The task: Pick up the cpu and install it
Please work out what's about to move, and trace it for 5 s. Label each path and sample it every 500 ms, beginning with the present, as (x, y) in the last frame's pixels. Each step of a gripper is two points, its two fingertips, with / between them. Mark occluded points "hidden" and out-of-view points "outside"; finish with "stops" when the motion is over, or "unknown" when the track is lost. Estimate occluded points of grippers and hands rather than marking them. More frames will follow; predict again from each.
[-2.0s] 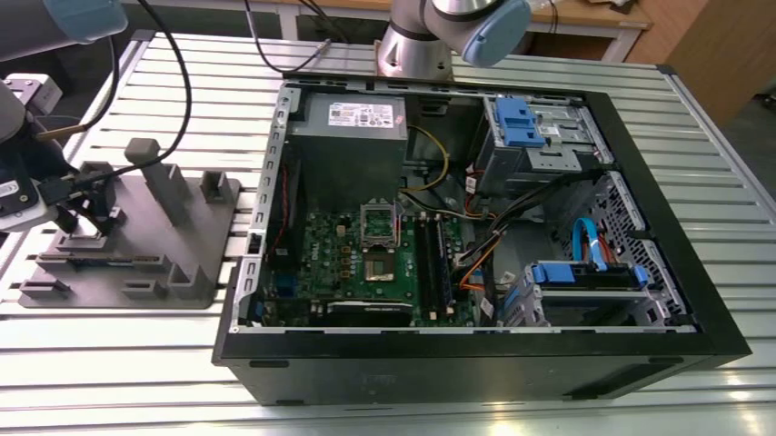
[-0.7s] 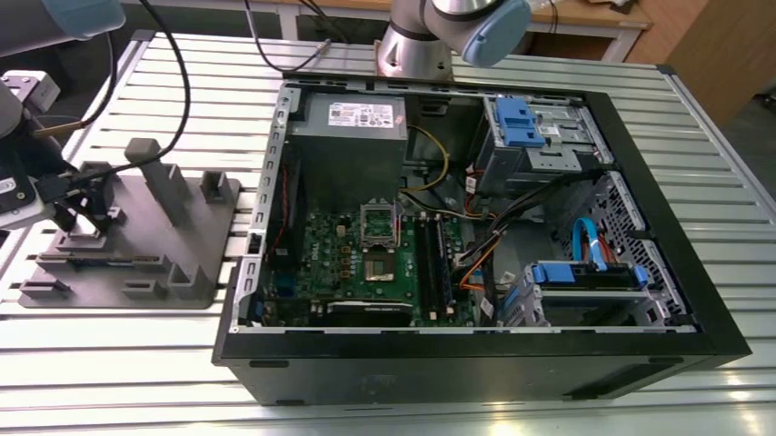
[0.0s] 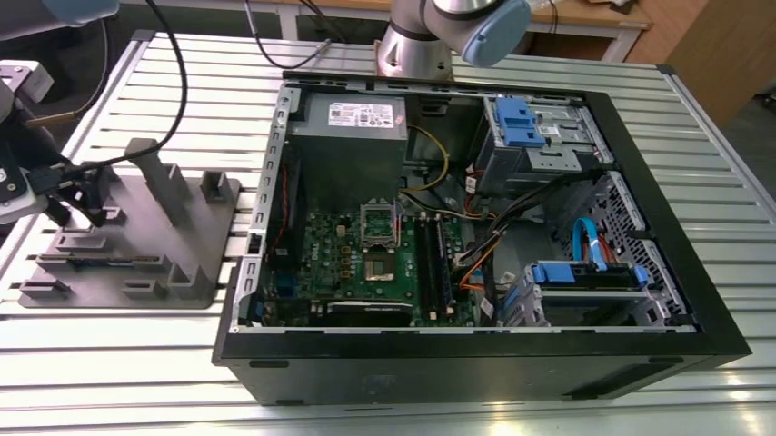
silver square CPU: (78, 222) (76, 220) (75, 219) (74, 218) (72, 216) (69, 212) (65, 208) (59, 202) (54, 197) (48, 191) (42, 185)
gripper: (103, 237)/(72, 237) (101, 235)/(70, 235) (100, 234)/(69, 234) (99, 233)/(68, 233) (97, 231)/(66, 231) (94, 228)/(63, 228) (91, 224)/(59, 225) (88, 220)/(55, 221) (83, 215)/(50, 215) (77, 208)/(43, 209) (71, 202)/(37, 202)

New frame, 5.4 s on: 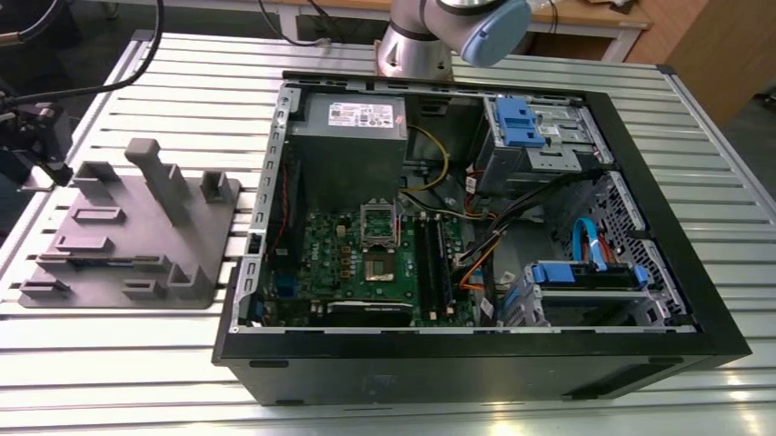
silver square CPU: (38, 180) (32, 175) (29, 172) (28, 171) (28, 170) (26, 169) (24, 166) (22, 164) (19, 160) (15, 156) (12, 152)
gripper: (67, 197)/(32, 197) (62, 192)/(26, 192) (59, 188)/(23, 189) (58, 187)/(22, 188) (58, 187)/(22, 188) (57, 186)/(21, 187) (55, 183)/(18, 184) (52, 181)/(16, 181) (50, 178)/(13, 178) (48, 175)/(10, 175) (44, 171)/(6, 171)

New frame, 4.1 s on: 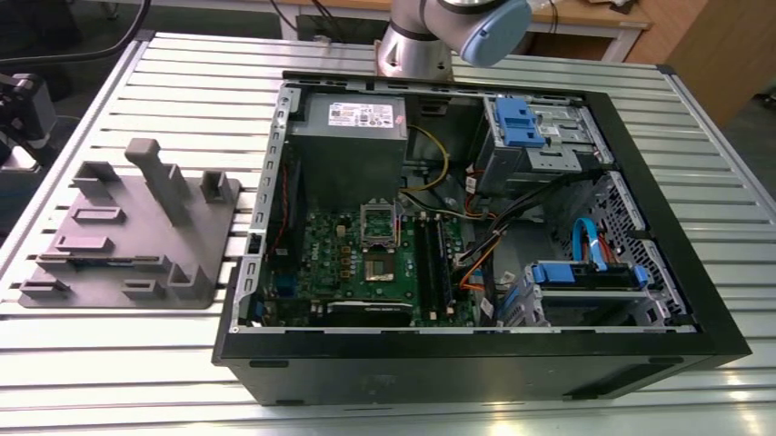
silver square CPU: (18, 160) (15, 155) (11, 151) (8, 146) (4, 141) (2, 137) (1, 132) (0, 129) stops
gripper: (49, 177)/(12, 178) (47, 174)/(10, 175) (43, 169)/(5, 170) (38, 164)/(0, 165) (34, 159)/outside (28, 152)/outside (22, 146)/outside (19, 142)/outside (20, 142)/outside (23, 142)/outside (28, 142)/outside

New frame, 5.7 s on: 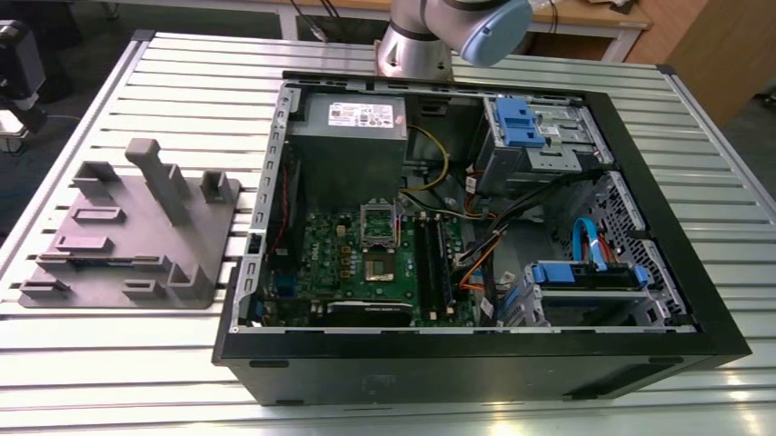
silver square CPU: (8, 125) (15, 125) (23, 125) (32, 126) (40, 126) (48, 126) (59, 126) (69, 126) (79, 126) (90, 127) (100, 127)
gripper: (37, 142)/outside (44, 142)/(4, 142) (53, 142)/(12, 142) (61, 142)/(20, 142) (69, 142)/(28, 143) (77, 143)/(37, 143) (87, 143)/(47, 143) (97, 143)/(57, 143) (107, 143)/(67, 143) (116, 143)/(77, 143) (127, 143)/(88, 143)

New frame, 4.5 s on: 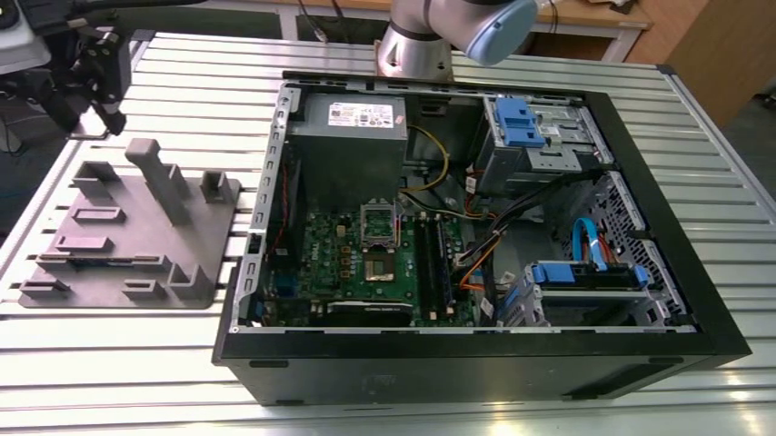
silver square CPU: (90, 127) (100, 127) (111, 127) (122, 128) (133, 128) (145, 128) (155, 129) (165, 130) (174, 130) (184, 131) (194, 131)
gripper: (116, 143)/(77, 143) (127, 143)/(88, 143) (139, 143)/(100, 144) (150, 144)/(111, 144) (160, 144)/(121, 144) (170, 144)/(131, 144) (180, 144)/(141, 144) (189, 144)/(150, 144) (199, 145)/(160, 145) (208, 145)/(169, 145) (217, 145)/(179, 145)

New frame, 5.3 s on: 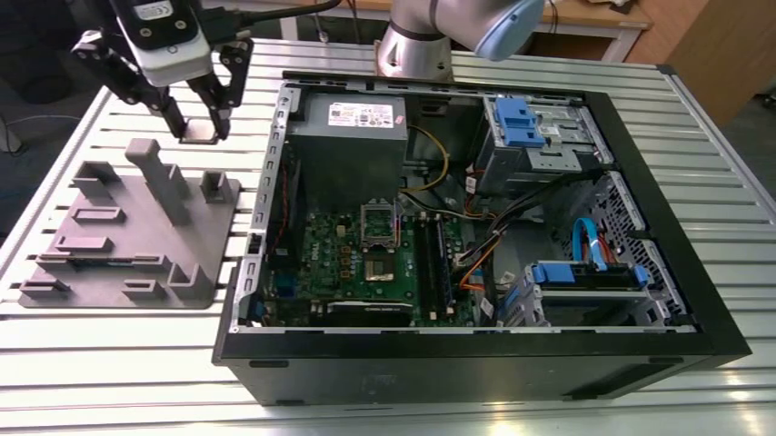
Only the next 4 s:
silver square CPU: (199, 131) (210, 132) (222, 132) (233, 132) (246, 132) (261, 133) (278, 134) (296, 135) (315, 135)
gripper: (223, 145)/(185, 145) (233, 145)/(195, 145) (244, 145)/(206, 145) (255, 146)/(217, 146) (268, 146)/(230, 146) (282, 146)/(245, 146) (299, 146)/(262, 146) (316, 147)/(279, 147) (333, 147)/(297, 147)

